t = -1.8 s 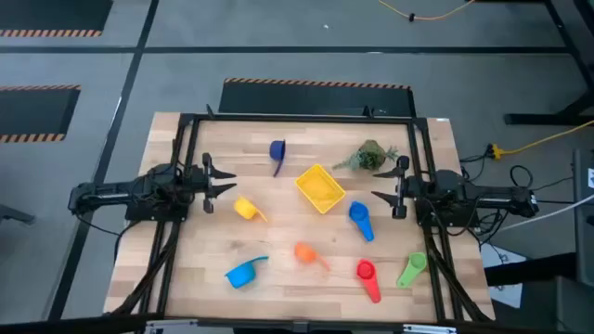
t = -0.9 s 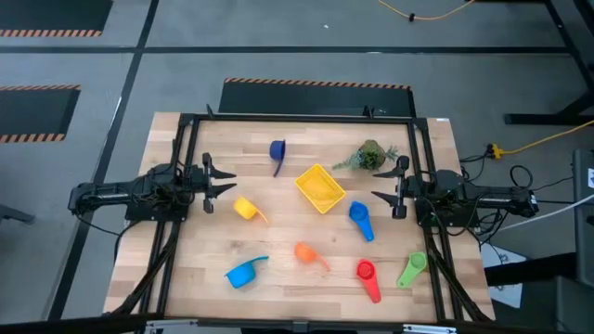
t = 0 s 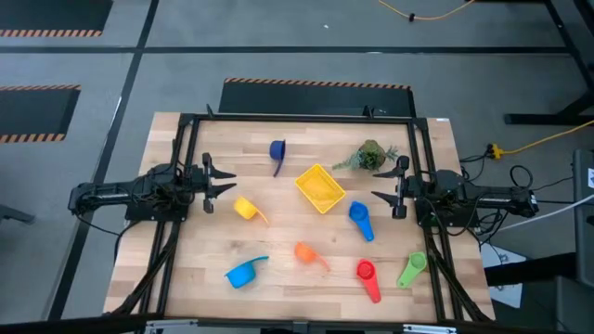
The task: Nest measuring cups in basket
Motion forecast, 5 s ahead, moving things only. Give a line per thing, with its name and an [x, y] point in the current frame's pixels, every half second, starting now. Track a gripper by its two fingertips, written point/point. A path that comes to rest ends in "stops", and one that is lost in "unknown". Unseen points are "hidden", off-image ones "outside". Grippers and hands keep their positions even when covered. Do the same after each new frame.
robot's left gripper: [236, 177]/[236, 184] [231, 171]/[231, 178] [232, 182]/[230, 190] [243, 216]/[241, 222] [229, 249]/[229, 253] [226, 258]/[227, 263] [231, 265]/[232, 270] [236, 269]/[236, 274] [236, 269]/[237, 274] [238, 276]/[238, 281] [242, 275]/[242, 275]

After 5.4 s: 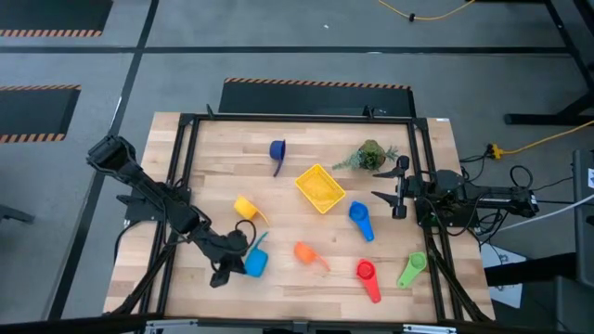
teal measuring cup: [256, 260] [264, 241] [248, 239] [246, 237] [248, 238] stops
robot's left gripper: [248, 273]/[248, 273] [252, 252]/[251, 253] [235, 251]/[235, 251] [235, 249]/[234, 252] [235, 249]/[234, 253] [245, 254]/[243, 259] [235, 233]/[238, 236] stops

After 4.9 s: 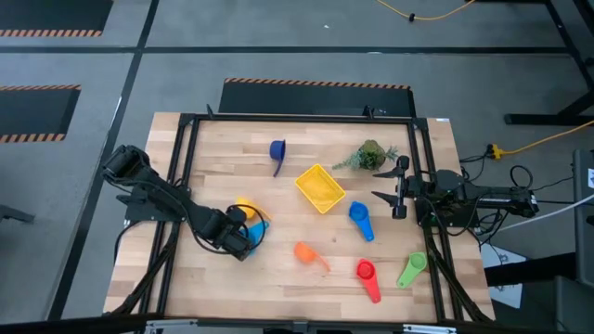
teal measuring cup: [251, 238] [250, 244] [253, 251] stops
robot's left gripper: [234, 236]/[238, 238] [236, 236]/[236, 236] [255, 236]/[254, 238] [261, 237]/[260, 241] [275, 233]/[274, 237] [287, 207]/[287, 211] [286, 178]/[287, 182] [263, 172]/[264, 174] [251, 185]/[250, 187] [246, 195]/[245, 197] [250, 200]/[248, 202]

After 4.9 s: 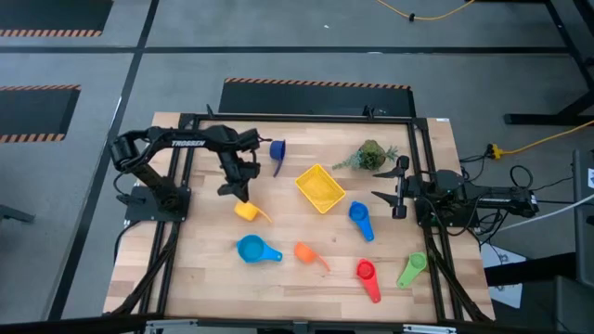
yellow measuring cup: [249, 211] [249, 211] [249, 212] [247, 215] [249, 206] [254, 202] [256, 210] [258, 222] [260, 234] [260, 242] [259, 249]
robot's left gripper: [249, 200]/[248, 202] [249, 199]/[248, 201] [248, 203]/[247, 205] [242, 211]/[241, 213] [239, 213]/[239, 214] [246, 211]/[246, 211] [249, 215]/[249, 215] [253, 225]/[253, 225] [249, 241]/[249, 241] [248, 247]/[248, 247] [244, 254]/[244, 254]

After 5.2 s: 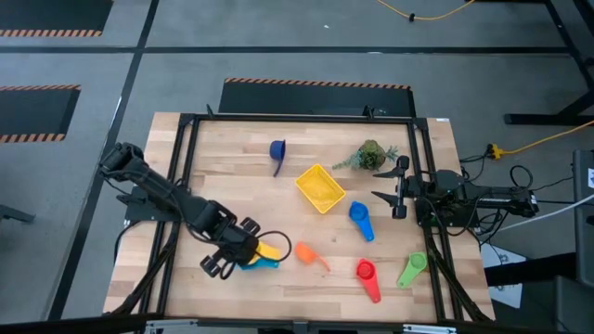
robot's left gripper: [240, 259]/[240, 259] [240, 259]/[240, 260] [242, 257]/[239, 261] [240, 260]/[239, 264] [236, 281]/[236, 282] [232, 285]/[232, 285] [235, 282]/[235, 283] [239, 285]/[239, 285] [244, 279]/[244, 279] [248, 274]/[248, 274] [250, 272]/[250, 272]
robot's right gripper: [372, 191]/[373, 176] [372, 191]/[373, 176] [372, 191]/[373, 176] [372, 191]/[373, 176] [381, 186]/[380, 172] [381, 187]/[378, 169] [329, 193]/[326, 176] [291, 211]/[288, 196] [270, 230]/[266, 215] stops

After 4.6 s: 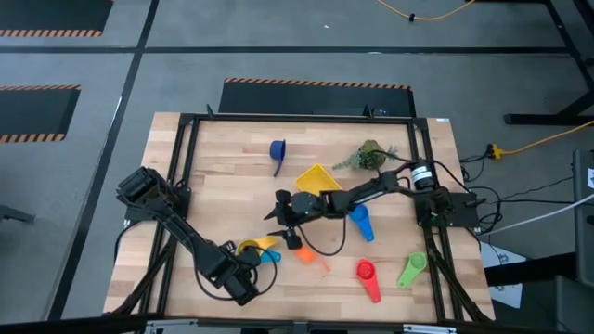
robot's left gripper: [248, 274]/[248, 274] [250, 271]/[250, 272] [251, 271]/[251, 271] [251, 271]/[251, 272] [253, 270]/[253, 270] [257, 264]/[257, 264] [253, 270]/[253, 270] [256, 245]/[257, 246] [257, 228]/[257, 229] stops
robot's right gripper: [267, 233]/[264, 219] [268, 235]/[266, 221] [266, 240]/[263, 226] [265, 228]/[263, 214] [268, 244]/[265, 230] [267, 249]/[263, 235] [265, 247]/[261, 232] [269, 225]/[265, 211] [283, 164]/[282, 149] [286, 149]/[286, 136] [285, 149]/[285, 136]

